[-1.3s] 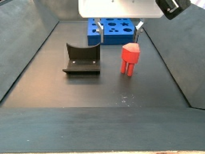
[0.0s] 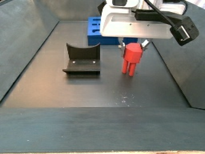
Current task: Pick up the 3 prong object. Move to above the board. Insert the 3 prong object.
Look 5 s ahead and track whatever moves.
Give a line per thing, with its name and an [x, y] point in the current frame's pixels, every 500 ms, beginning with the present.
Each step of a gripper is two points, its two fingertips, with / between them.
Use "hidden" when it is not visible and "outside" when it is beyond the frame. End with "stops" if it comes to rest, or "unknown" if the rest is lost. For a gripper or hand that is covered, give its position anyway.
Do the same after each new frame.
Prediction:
red three-prong peg: [132, 58] [133, 57] [134, 57] [143, 54] [157, 40] [171, 26] [182, 14] [176, 5] [159, 2] hidden hidden
gripper: [125, 56]/[136, 56] [126, 55]/[137, 55] [127, 55]/[138, 55] [137, 50]/[149, 51] [151, 38]/[164, 38] [165, 19]/[180, 19] outside outside outside outside outside

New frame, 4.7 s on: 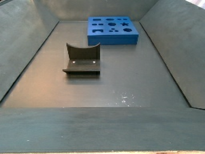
red three-prong peg: hidden hidden hidden hidden [117, 5] [119, 8] [119, 12] [118, 16] [118, 17] [119, 17] [117, 18]
gripper: outside outside outside outside outside [115, 4]/[121, 4] [115, 10]/[121, 9] [112, 15]/[118, 14] stops

